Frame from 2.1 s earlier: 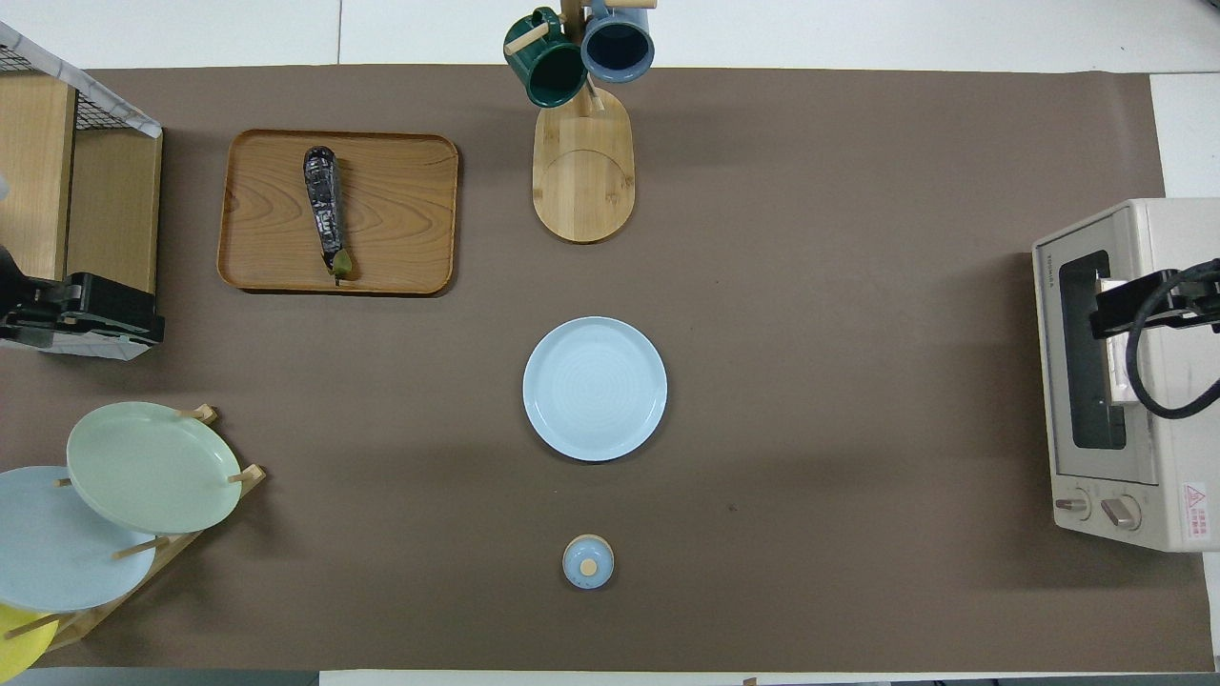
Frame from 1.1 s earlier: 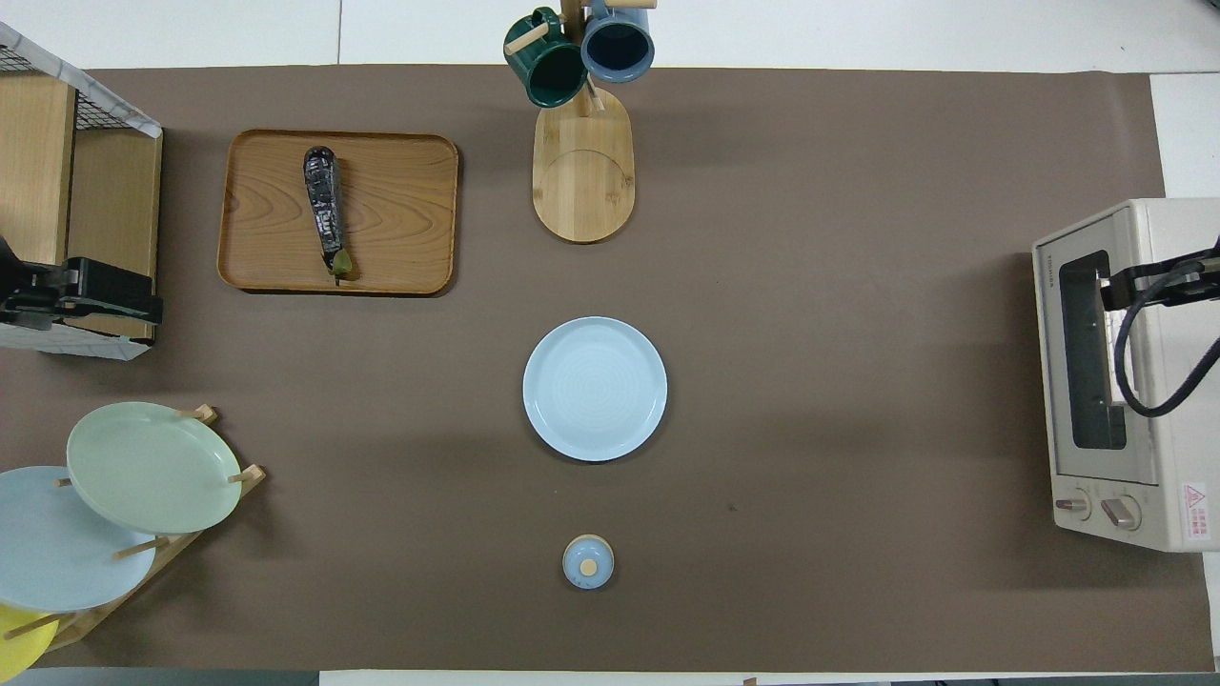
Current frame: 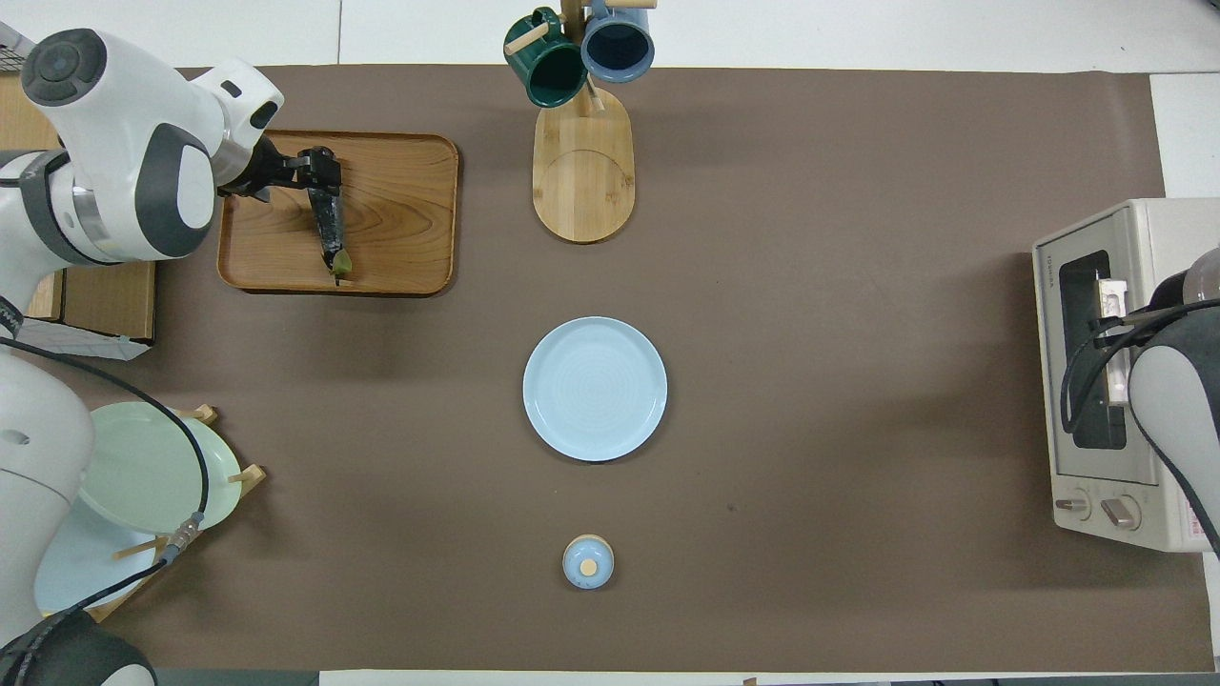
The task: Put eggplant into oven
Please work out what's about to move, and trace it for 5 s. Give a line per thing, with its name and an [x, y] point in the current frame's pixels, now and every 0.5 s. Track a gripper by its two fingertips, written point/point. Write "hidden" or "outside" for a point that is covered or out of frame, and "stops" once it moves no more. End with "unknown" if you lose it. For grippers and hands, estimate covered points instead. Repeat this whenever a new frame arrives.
dark purple eggplant: [326, 211] [326, 211] [318, 206] [446, 271] [596, 394] [599, 393] [597, 387] [597, 387] [597, 387] [649, 374] [863, 290]
light blue plate: [595, 389] [595, 389] [595, 389] [595, 389] [595, 389] [595, 389] [595, 389] [595, 389] [595, 389] [646, 374] [872, 299]
oven door with glass window: [1094, 349] [1073, 349] [1013, 354] [994, 356] stops
robot's left gripper: [329, 184]/[265, 191] [347, 192]/[301, 195] [328, 187]/[303, 190] [456, 242]/[427, 249] [604, 364]/[578, 367] [600, 353]/[549, 360] [330, 251]/[253, 259] [197, 291]/[100, 295] [192, 340]/[95, 340] [197, 339]/[99, 338] [188, 327]/[90, 327]
robot's right gripper: [1114, 338]/[1113, 338] [1071, 339]/[1070, 339] [955, 347]/[954, 347] [917, 352]/[917, 352] [888, 339]/[888, 339] [826, 328]/[808, 328] [675, 358]/[644, 359] [542, 396]/[493, 401] [549, 408]/[513, 414] [577, 391]/[574, 391] [786, 309]/[783, 309]

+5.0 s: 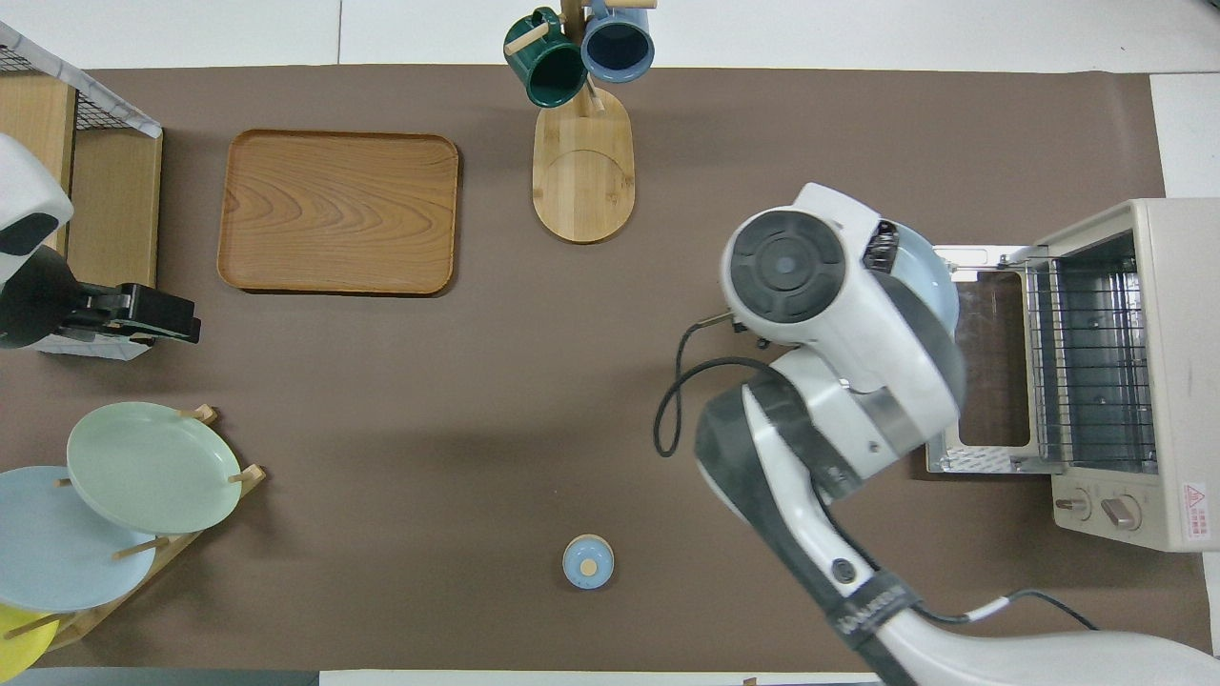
light blue plate: [884, 295] hidden [1081, 322] [1079, 325] [1090, 330] [1098, 330] [1118, 330] [1149, 332] stops
oven door with glass window: [989, 358] [989, 358] [989, 358] [989, 358] [989, 358] [993, 357] [1032, 352] [1094, 349] stops
robot's right gripper: [799, 308]/[797, 308] [1019, 335]/[1017, 335] [1022, 349]/[1015, 351] [982, 334]/[962, 339] [899, 342]/[898, 342] [910, 345]/[909, 346] [962, 334]/[962, 335] [1152, 324]/[1147, 326] [1212, 298]/[1141, 311] [1181, 292]/[1077, 308] [1178, 290]/[1073, 305]

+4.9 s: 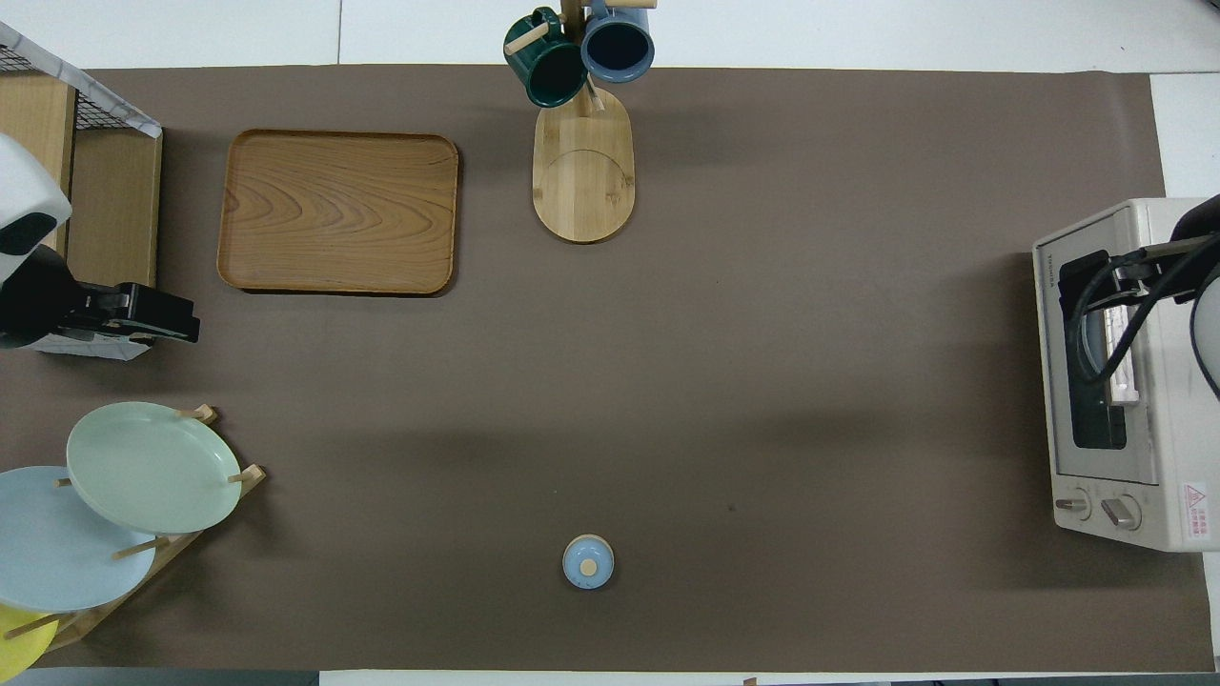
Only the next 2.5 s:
robot's right gripper: [1176, 291]/[1072, 306] [1169, 283]/[1065, 295] [1210, 290]/[1100, 297] [1207, 293]/[1098, 299] stops

